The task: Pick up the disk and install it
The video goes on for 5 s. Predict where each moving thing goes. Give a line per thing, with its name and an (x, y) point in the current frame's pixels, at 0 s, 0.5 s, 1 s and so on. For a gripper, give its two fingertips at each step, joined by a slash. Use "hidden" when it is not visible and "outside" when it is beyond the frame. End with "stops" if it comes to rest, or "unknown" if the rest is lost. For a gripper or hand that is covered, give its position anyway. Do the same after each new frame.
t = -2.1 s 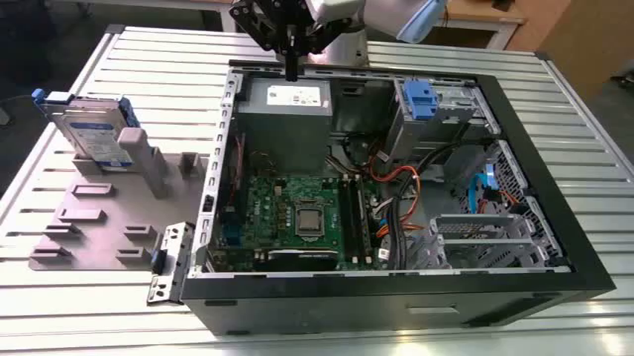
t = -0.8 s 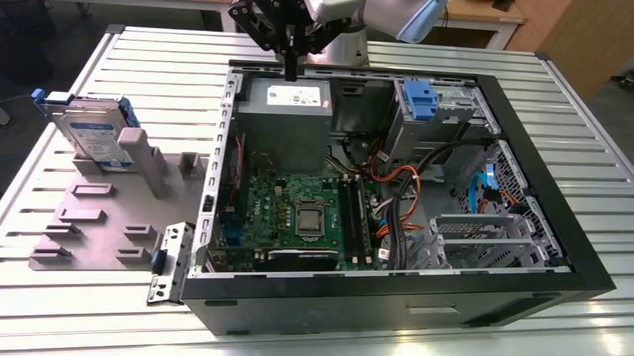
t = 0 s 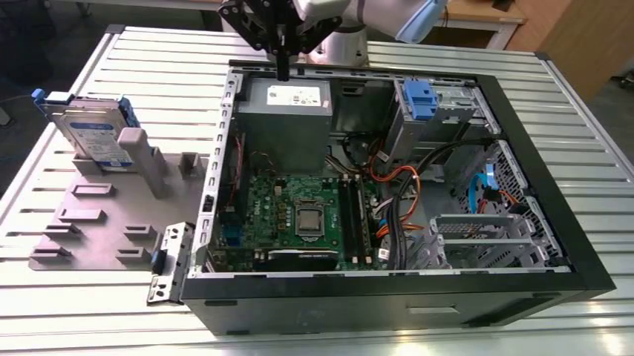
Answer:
black robot gripper: (280, 80)/(286, 80) (271, 80)/(277, 80) (261, 80)/(267, 80) (251, 79)/(257, 79) (243, 79)/(248, 79) (237, 79)/(242, 79) (230, 79)/(236, 79) (224, 79)/(230, 79) (216, 79)/(222, 79) (205, 79)/(211, 79) (196, 79)/(202, 79)

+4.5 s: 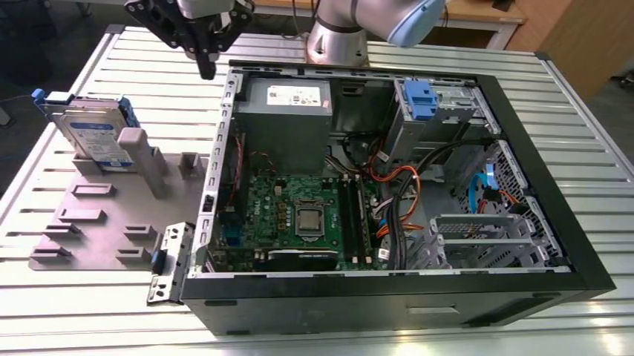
black robot gripper: (205, 79)/(211, 79) (196, 79)/(202, 79) (187, 79)/(193, 79) (178, 80)/(184, 80) (170, 80)/(176, 80) (164, 80)/(170, 80) (163, 80)/(169, 80) (161, 80)/(167, 80) stops

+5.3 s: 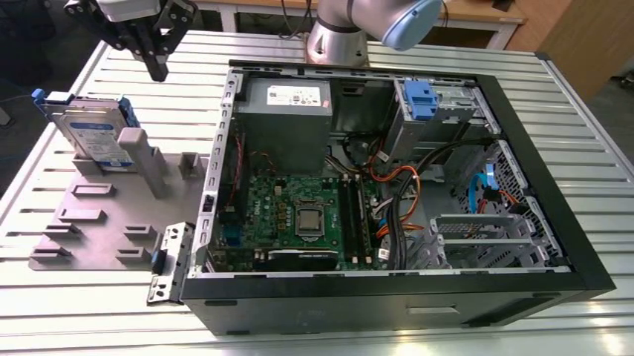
black robot gripper: (157, 81)/(162, 81) (155, 81)/(161, 81) (153, 81)/(159, 81) (151, 81)/(157, 81) (150, 81)/(156, 81) (149, 81)/(155, 81) (148, 81)/(154, 81) (143, 81)/(149, 81) (130, 81)/(136, 81) (118, 81)/(124, 81) (107, 82)/(113, 82)

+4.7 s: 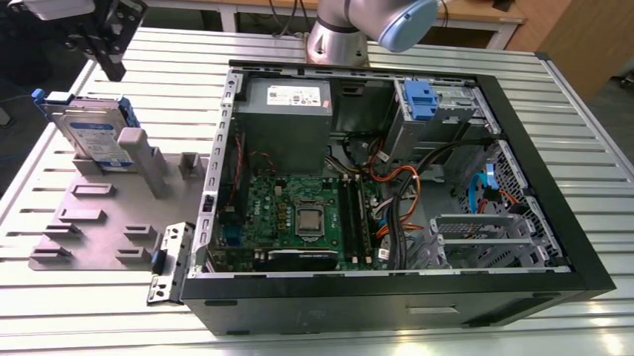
black robot gripper: (113, 81)/(119, 81) (103, 83)/(109, 83) (94, 86)/(100, 86) (84, 88)/(90, 88) (80, 92)/(86, 92) (78, 95)/(84, 95) (78, 98)/(83, 98) stops

